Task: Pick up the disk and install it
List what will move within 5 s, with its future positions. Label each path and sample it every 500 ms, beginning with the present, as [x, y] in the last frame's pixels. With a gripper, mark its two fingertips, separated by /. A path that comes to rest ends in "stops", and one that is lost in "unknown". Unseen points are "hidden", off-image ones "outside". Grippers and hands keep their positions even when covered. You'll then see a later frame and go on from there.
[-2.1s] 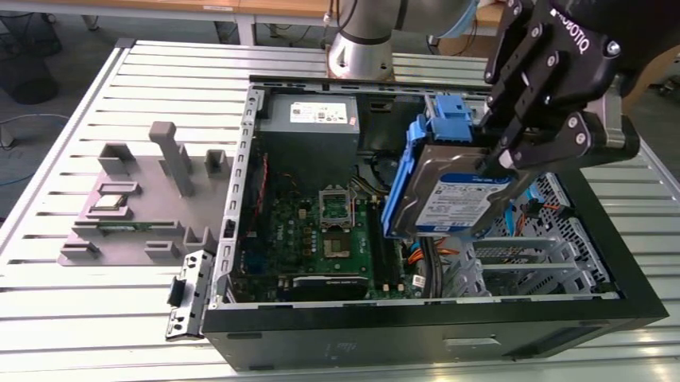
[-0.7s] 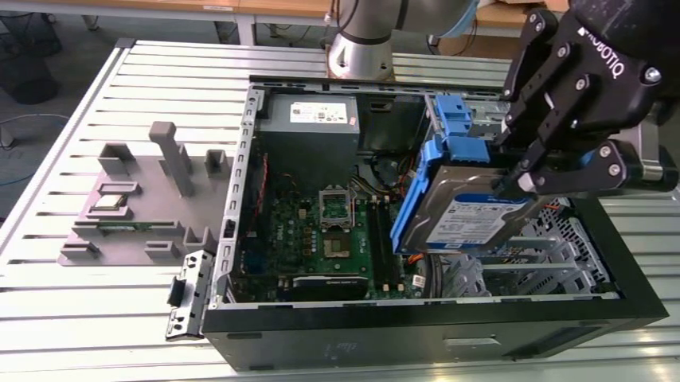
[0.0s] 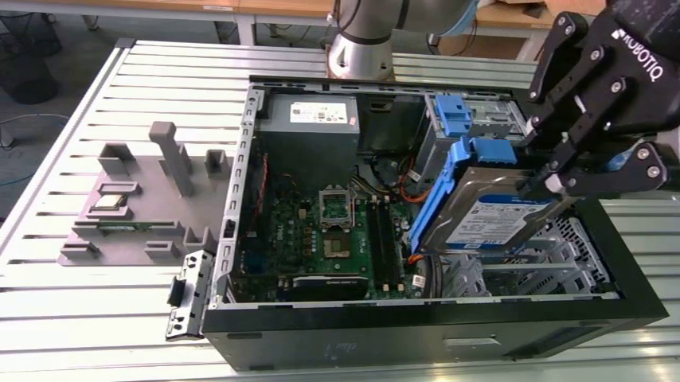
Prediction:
hard drive in blue caddy: [493, 203] [514, 203] [531, 203] [542, 204] [554, 206] [566, 207] [568, 207] [565, 209] [562, 212] [557, 214] [554, 218]
gripper: [519, 164]/[528, 192] [541, 165]/[551, 192] [566, 165]/[578, 192] [589, 165]/[601, 192] [604, 167]/[618, 193] [605, 171]/[619, 197] [604, 172]/[617, 199] [602, 174]/[616, 200] [599, 177]/[612, 203] [594, 181]/[607, 207] [589, 187]/[601, 213]

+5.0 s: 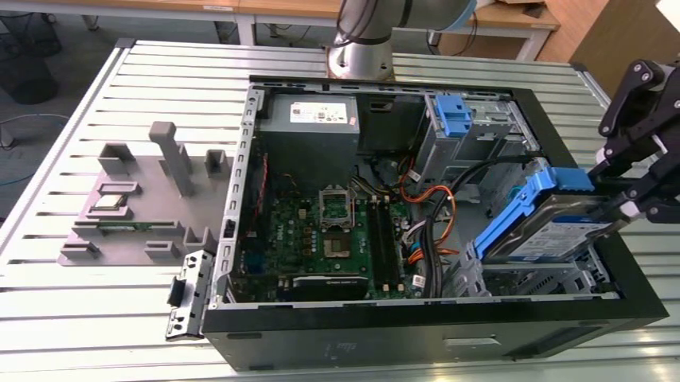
hard drive in blue caddy: [554, 218] [549, 222] [544, 225] [539, 229] [534, 233] [529, 236] [526, 239] [516, 251] [507, 264] stops
gripper: [589, 187]/[601, 213] [583, 193]/[594, 219] [577, 199]/[588, 224] [571, 205]/[582, 230] [566, 211]/[576, 235] [561, 216]/[570, 240] [557, 219]/[567, 243] [556, 216]/[568, 247] [556, 213]/[570, 249] [553, 215]/[567, 252] [547, 218]/[561, 253]

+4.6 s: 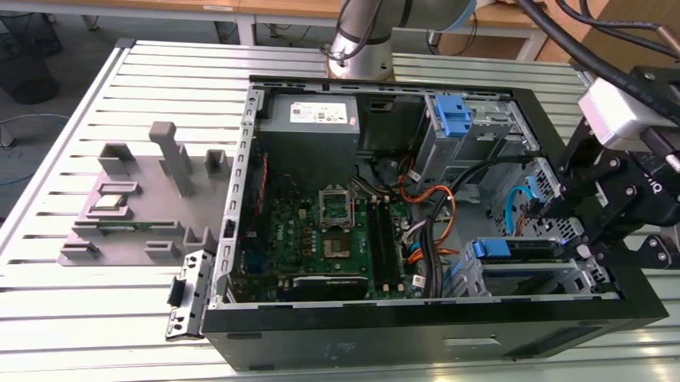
gripper: [552, 216]/[566, 252] [545, 217]/[559, 253] [541, 215]/[555, 250] [543, 213]/[557, 248] [543, 212]/[558, 247] [543, 212]/[557, 247] [541, 210]/[556, 245] [540, 207]/[554, 241] [539, 203]/[552, 237] [536, 199]/[550, 232] [536, 196]/[549, 230]

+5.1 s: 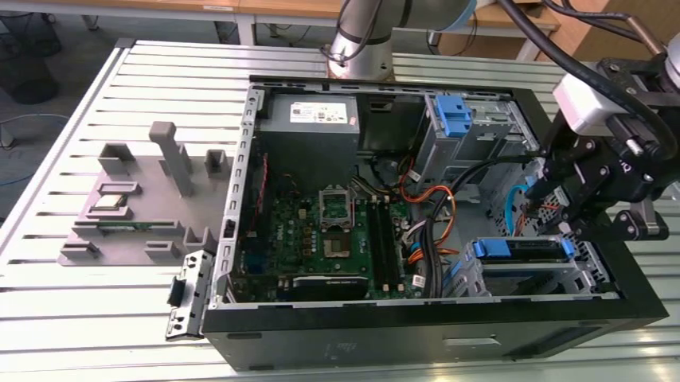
gripper: [537, 196]/[550, 230] [541, 197]/[555, 230] [541, 198]/[554, 231] [540, 197]/[553, 230] [544, 193]/[557, 226] [546, 191]/[559, 224] [539, 196]/[551, 228] [537, 197]/[549, 229] [537, 198]/[549, 229] [539, 205]/[546, 223] [541, 211]/[543, 217]

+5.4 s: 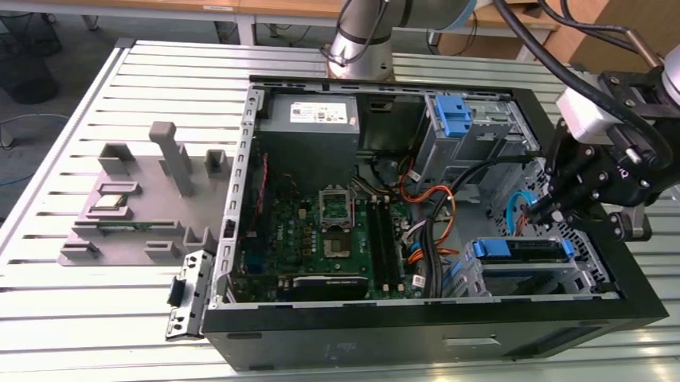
gripper: [542, 213]/[544, 218] [543, 220]/[545, 225] [541, 225]/[543, 230] [539, 228]/[541, 233] [539, 230]/[541, 235] [537, 232]/[539, 238] stops

